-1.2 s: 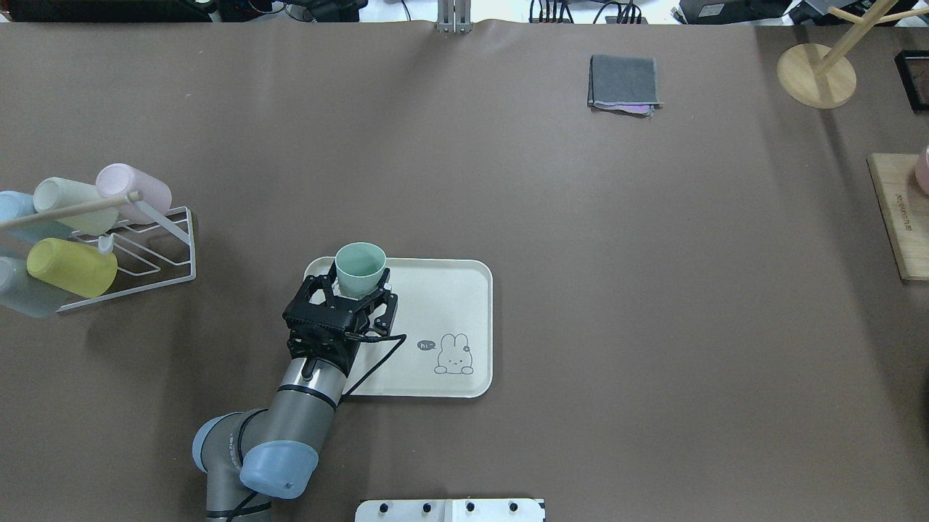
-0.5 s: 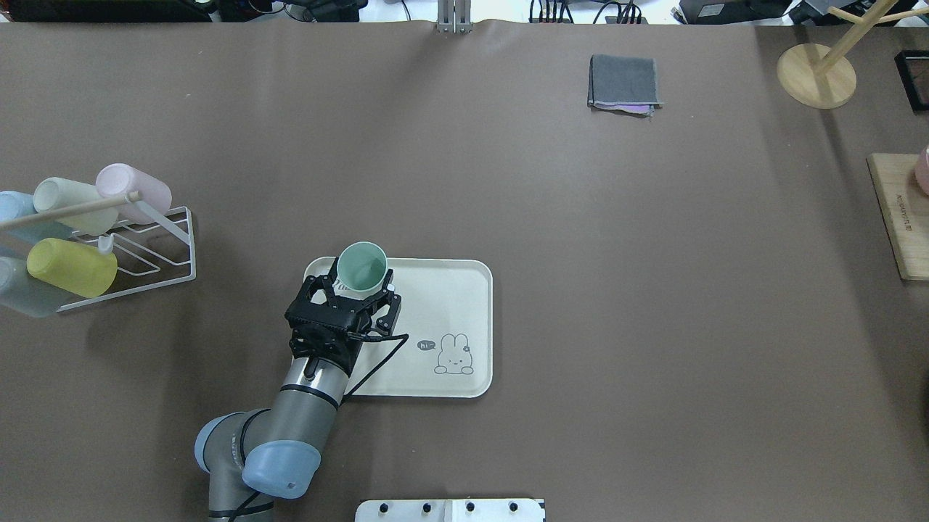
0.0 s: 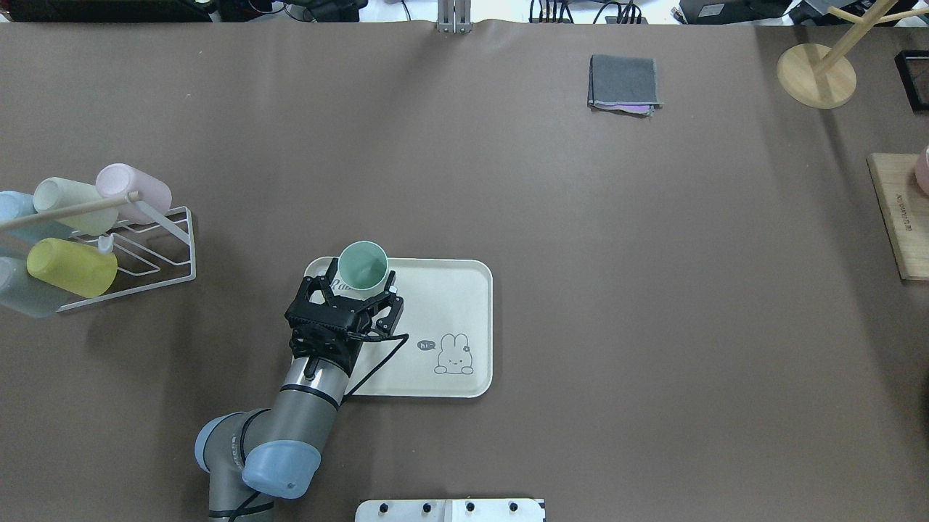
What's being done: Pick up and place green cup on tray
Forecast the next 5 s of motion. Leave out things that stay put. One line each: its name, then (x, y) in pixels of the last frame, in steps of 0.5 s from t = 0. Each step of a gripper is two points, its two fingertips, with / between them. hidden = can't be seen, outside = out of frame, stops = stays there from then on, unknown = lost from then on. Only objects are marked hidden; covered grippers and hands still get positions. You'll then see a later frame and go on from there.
robot's left gripper: (341, 261)/(389, 272) (337, 258)/(391, 270) (320, 238)/(377, 251) (275, 201)/(335, 219) (220, 123)/(281, 145) (117, 48)/(181, 68) outside/(18, 44) outside outside outside outside

